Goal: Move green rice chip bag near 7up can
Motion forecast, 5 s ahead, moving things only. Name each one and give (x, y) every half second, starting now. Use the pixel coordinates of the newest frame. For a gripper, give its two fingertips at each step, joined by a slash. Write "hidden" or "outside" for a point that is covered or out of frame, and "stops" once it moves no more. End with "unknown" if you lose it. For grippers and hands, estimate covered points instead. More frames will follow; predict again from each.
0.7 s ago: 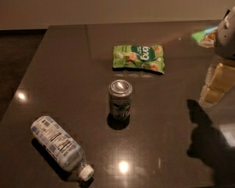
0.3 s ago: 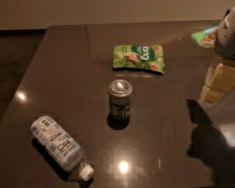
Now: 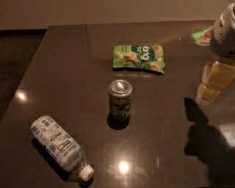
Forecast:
robot gripper: (201, 102)/(197, 43) (182, 92)/(181, 39) (167, 83)/(168, 36) (155, 75)/(158, 34) (149, 71)/(153, 34) (145, 68)/(150, 36) (145, 68)/(148, 39) (142, 66)/(145, 44) (140, 65)/(142, 49) (141, 62)/(142, 51) (146, 62)/(147, 52)

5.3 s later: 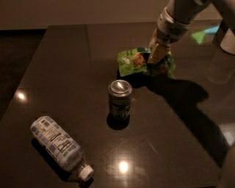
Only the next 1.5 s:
green rice chip bag: (146, 62) (147, 76) (146, 86) (143, 94)
7up can: (120, 100) (119, 103) (117, 107) (116, 112)
robot gripper: (151, 64)/(150, 53) (151, 77)/(151, 66) (149, 87)/(148, 76) (146, 96)/(144, 83)

